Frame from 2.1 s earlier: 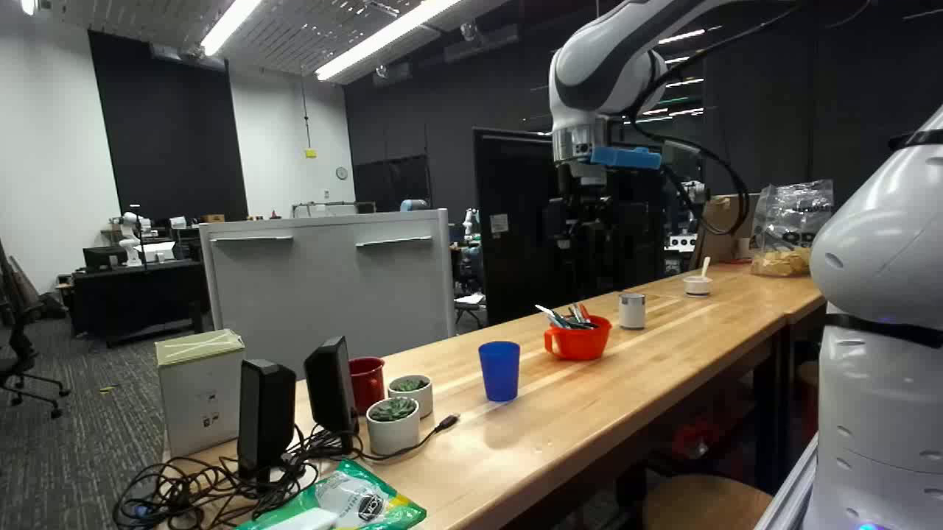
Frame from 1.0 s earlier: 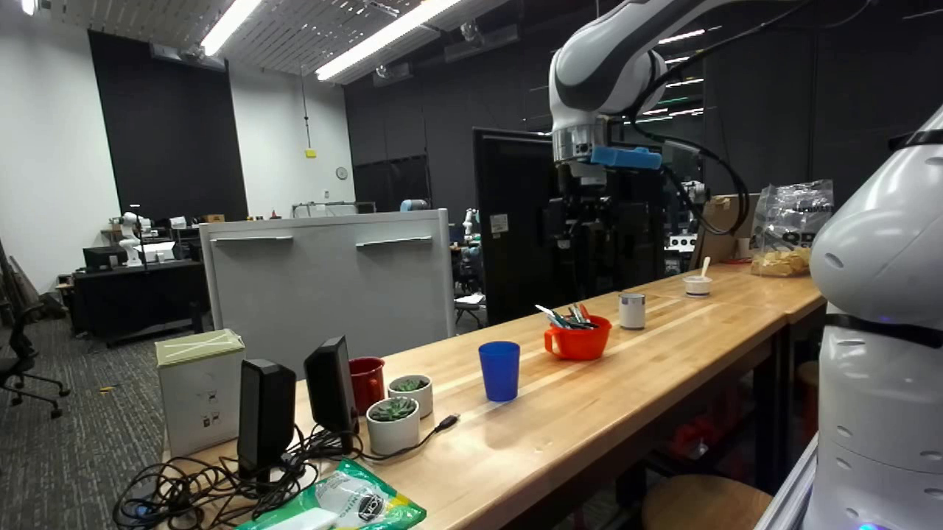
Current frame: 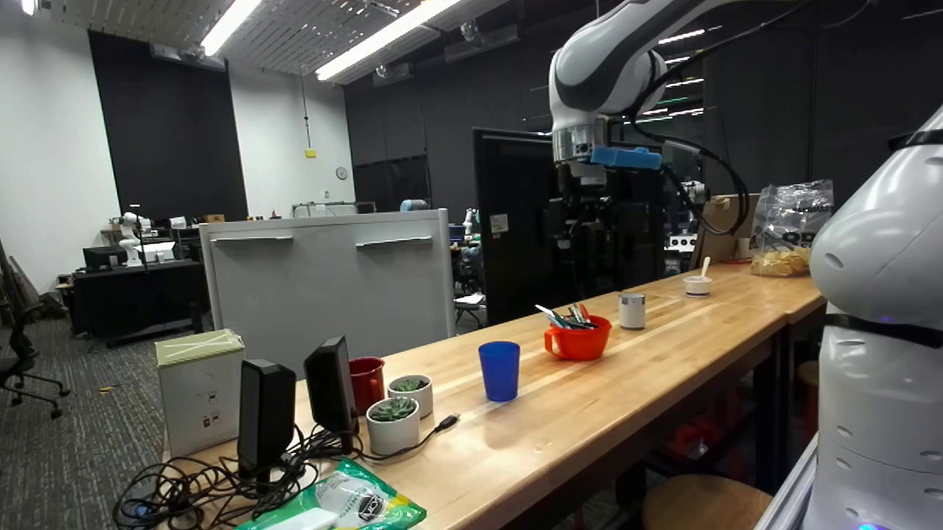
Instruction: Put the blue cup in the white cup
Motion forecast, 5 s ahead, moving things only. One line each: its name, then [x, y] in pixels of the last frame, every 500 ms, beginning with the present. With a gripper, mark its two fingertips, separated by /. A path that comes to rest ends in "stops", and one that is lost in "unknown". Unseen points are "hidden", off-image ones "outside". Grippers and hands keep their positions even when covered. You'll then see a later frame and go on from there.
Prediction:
gripper: [598, 260]/[569, 266] [598, 260]/[569, 266] [598, 260]/[569, 266] [595, 261]/[565, 267] [573, 280]/[543, 287] [560, 301]/[527, 309] [552, 316]/[518, 325] [542, 329]/[506, 338] [538, 342]/[503, 352] [529, 354]/[494, 365] [519, 364]/[502, 369]

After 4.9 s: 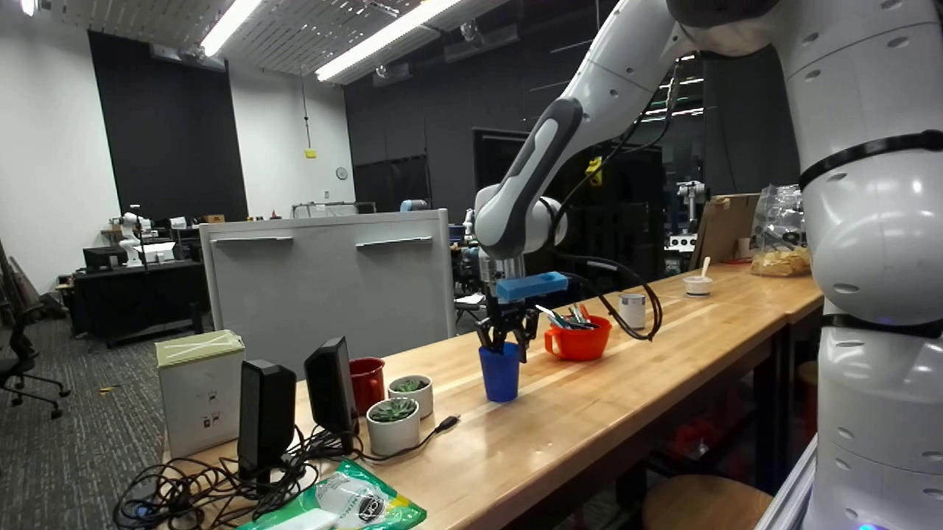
blue plastic cup: [500, 371] [495, 361] [491, 324] [491, 308] [492, 292] [492, 286] [492, 286] [492, 286] [508, 274] [529, 260] [545, 251]
gripper: [521, 364]/[500, 370] [509, 352]/[508, 352] [505, 316]/[503, 316] [505, 276]/[504, 276] [506, 277]/[504, 278] [506, 277]/[504, 278] [506, 277]/[504, 278] [506, 277]/[504, 278] [522, 269]/[520, 269] [544, 252]/[543, 252] [563, 245]/[562, 245]

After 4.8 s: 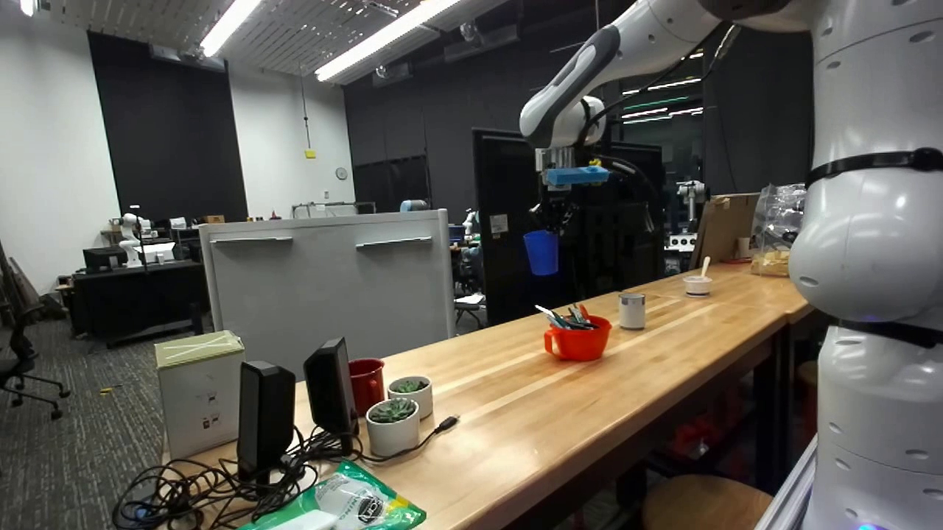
blue plastic cup: [541, 252] [551, 251] [562, 250] [574, 249] [594, 252] [610, 259] [620, 266] [625, 272] [626, 276] [625, 280] [625, 284]
gripper: [554, 247]/[553, 247] [577, 244]/[576, 244] [577, 244]/[576, 244] [585, 244]/[584, 244] [608, 245]/[607, 245] [626, 251]/[624, 251] [633, 259]/[631, 259] [638, 264]/[637, 264] [638, 270]/[637, 270] stops

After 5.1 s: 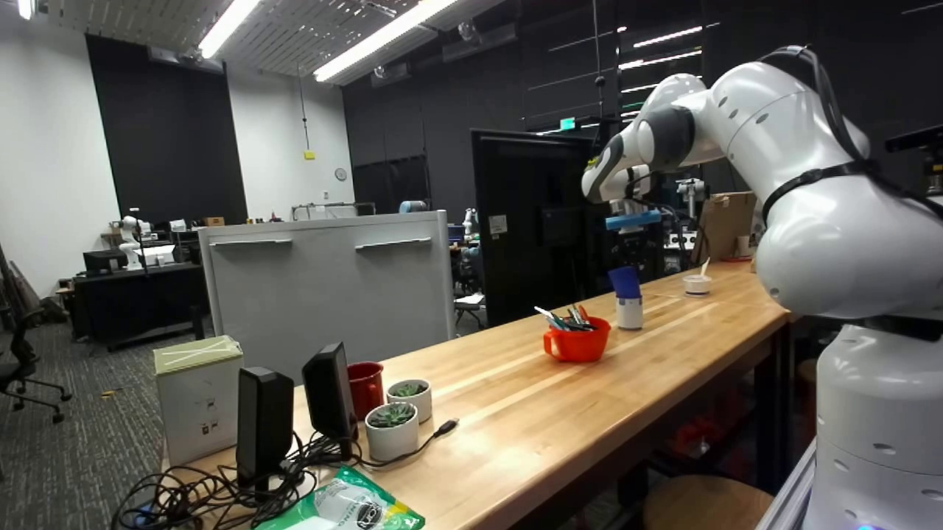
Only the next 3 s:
gripper: [639, 277]/[637, 277] [637, 279]/[635, 279] [636, 278]/[635, 278] [642, 276]/[627, 278] [645, 267]/[616, 270] [641, 249]/[611, 253] [630, 228]/[604, 231]

